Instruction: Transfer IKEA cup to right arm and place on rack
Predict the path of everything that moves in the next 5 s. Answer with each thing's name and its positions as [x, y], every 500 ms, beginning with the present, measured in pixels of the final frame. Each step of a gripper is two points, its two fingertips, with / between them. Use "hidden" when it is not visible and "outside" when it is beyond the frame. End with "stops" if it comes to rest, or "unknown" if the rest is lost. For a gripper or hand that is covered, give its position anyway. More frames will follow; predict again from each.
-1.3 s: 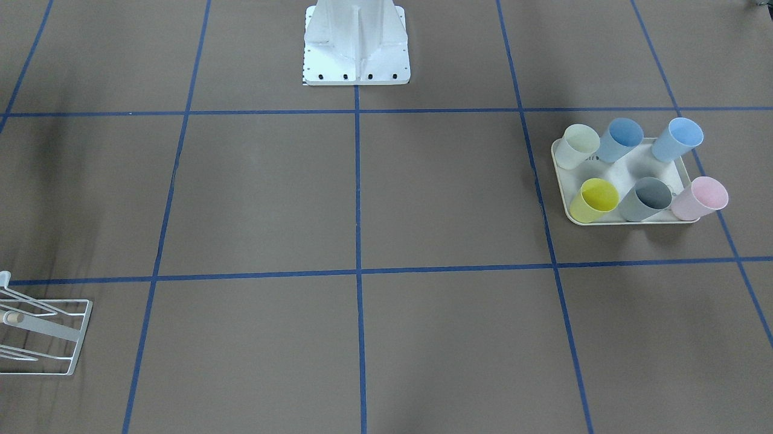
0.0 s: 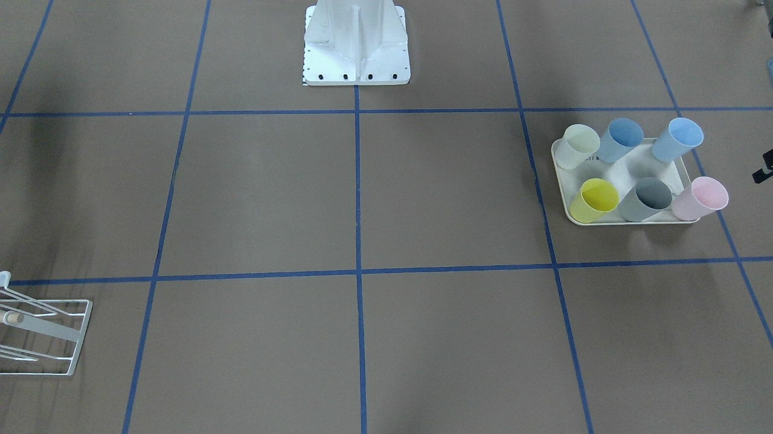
pink cup: [699, 199] [701, 198] [703, 197] [705, 197] [682, 184] [658, 171] [609, 148] [528, 110] [448, 73] [393, 44] [381, 29]
robot's left gripper: outside/[756, 180] [756, 199]/[715, 191] [728, 199]/[703, 195] [719, 197]/[717, 197] [760, 201]/[758, 201] [722, 182]/[721, 182] [602, 149]/[601, 149] [504, 109]/[503, 109] [437, 84]/[437, 84] [400, 38]/[400, 37] [386, 12]/[386, 12]
robot's right gripper: outside outside outside [6, 197]/outside [78, 198]/[29, 216] [183, 199]/[141, 214] [284, 161]/[250, 181] [335, 82]/[320, 119] [347, 26]/[345, 74] outside/[361, 45] outside/[366, 31]

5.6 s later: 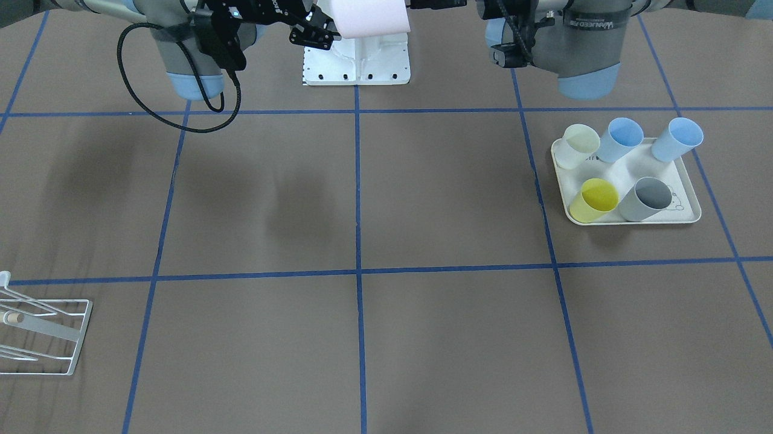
pink cup: [368, 12] [366, 9] [364, 7] [361, 10] [352, 27] [304, 149] [195, 186] [86, 222] [1, 254] [8, 269] [15, 284]
robot's left gripper: [378, 1]/[378, 1] outside outside outside [405, 24]/[413, 18] [450, 98]/[456, 85] [473, 150]/[474, 142] [488, 179]/[484, 175] [489, 182]/[484, 178] stops
robot's right gripper: outside/[362, 30] outside/[359, 35] outside/[360, 35] outside/[360, 29] [335, 6]/[345, 48] [294, 139]/[282, 167] [130, 235]/[97, 253] outside outside outside [13, 269]/outside

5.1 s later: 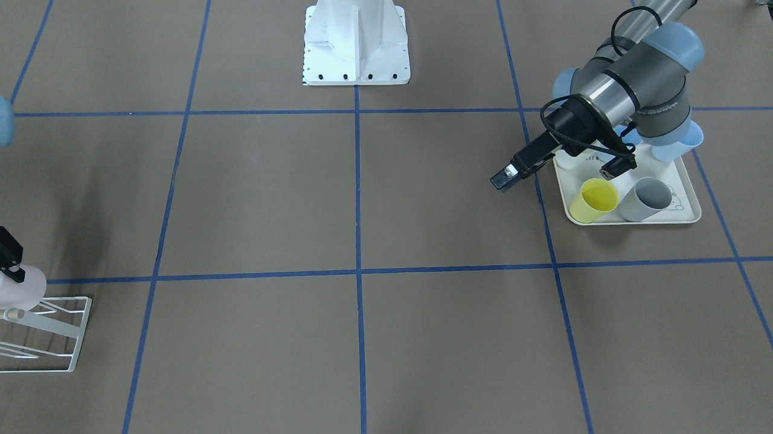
light blue cup: [678, 139] [678, 139] [678, 139] [678, 139] [678, 139] [679, 137] [685, 133] [690, 129] [695, 125] [697, 125] [618, 102]
robot's left gripper: [498, 189]/[493, 185] [552, 218]/[538, 216] [645, 212]/[619, 210] [718, 177]/[683, 173] [741, 129]/[704, 128] [736, 129]/[703, 130] [717, 142]/[689, 142] [679, 134]/[678, 134] [717, 125]/[716, 125] [715, 125]/[714, 125] [634, 119]/[633, 118]
robot's right gripper: [19, 274]/outside [36, 276]/outside [47, 264]/outside [51, 246]/outside [62, 240]/[7, 260] [72, 238]/[19, 258] [76, 237]/[23, 258] [84, 235]/[32, 256] [112, 238]/[60, 257] [181, 225]/[133, 242] [271, 160]/[243, 183]

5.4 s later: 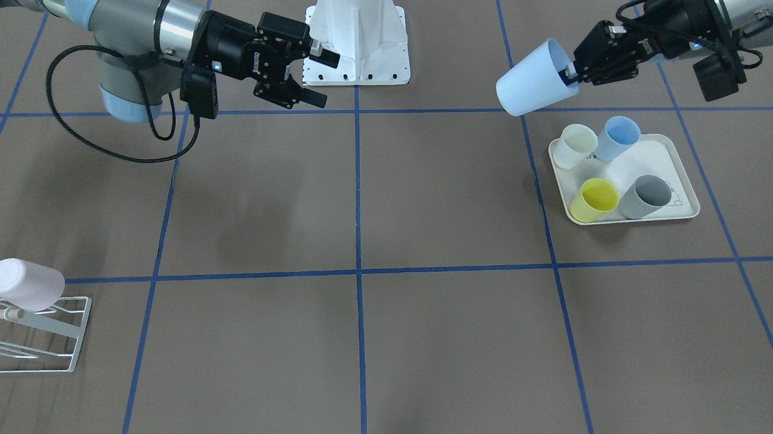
light blue cup: [536, 78] [490, 53] [444, 27] [418, 12] [413, 7] [408, 1] [407, 1] [400, 3] [268, 72] [137, 140] [6, 209]
robot's left gripper: [552, 88]/[552, 87] [463, 49]/[462, 48] [441, 26]/[441, 25] [422, 1]/[422, 1] outside outside outside outside [470, 55]/[478, 38] [499, 106]/[509, 95] [515, 138]/[521, 125]
robot's right gripper: [333, 74]/[320, 110] [369, 4]/[367, 52] outside/[389, 22] outside/[396, 13] outside/[396, 13] outside/[396, 11] outside/[400, 6] outside/[396, 2] [341, 14]/[346, 54] [170, 139]/[163, 165] outside

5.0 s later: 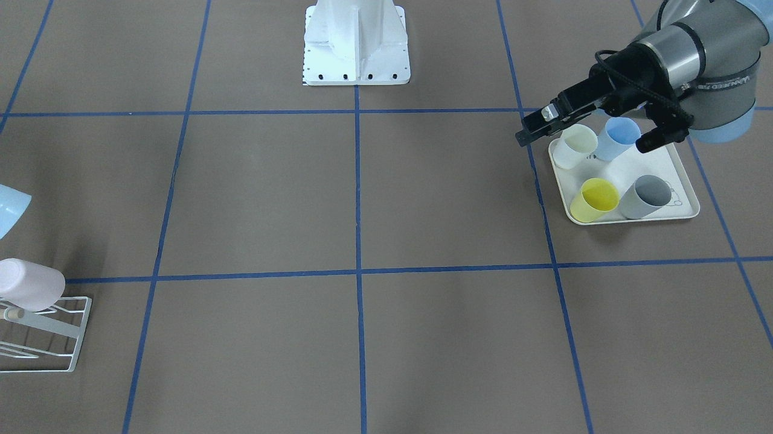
robot's left gripper: [516, 139]/[522, 125] [583, 197]/[574, 181] [625, 227]/[600, 216] [628, 228]/[603, 217] [629, 228]/[603, 218] [628, 228]/[602, 217] [628, 228]/[602, 217] [628, 226]/[602, 215] [631, 226]/[605, 215] [702, 236]/[671, 226] [762, 220]/[723, 214]

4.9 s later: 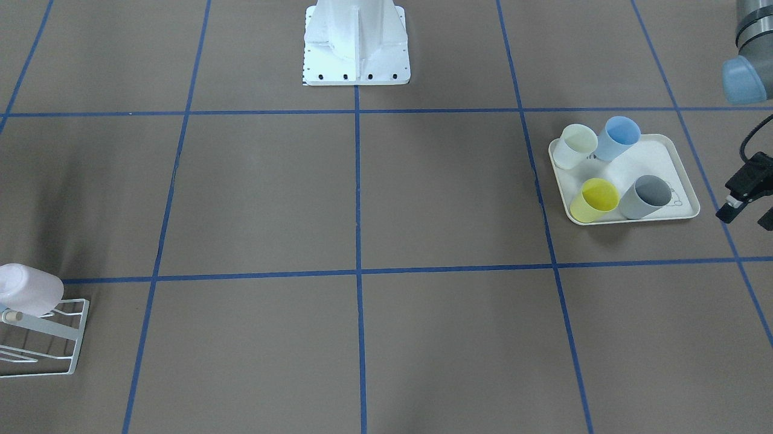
grey cup: [645, 197] [645, 197] [645, 197] [647, 196] [656, 194] [626, 176] [588, 154] [529, 117] [426, 49] [382, 18] [370, 7]
robot's left gripper: [759, 230]/[721, 222] [721, 198]/[685, 196] [693, 194]/[659, 194] [679, 195]/[656, 196] [670, 192]/[669, 192] [709, 180]/[708, 180] [664, 158]/[664, 158] [553, 126]/[552, 126] [441, 61]/[441, 61] [397, 7]/[397, 7] outside
robot's right gripper: outside outside outside outside [18, 250]/outside [85, 241]/[34, 252] [179, 202]/[142, 215] [241, 122]/[225, 150] [269, 36]/[279, 81] outside/[316, 39] outside/[337, 21]

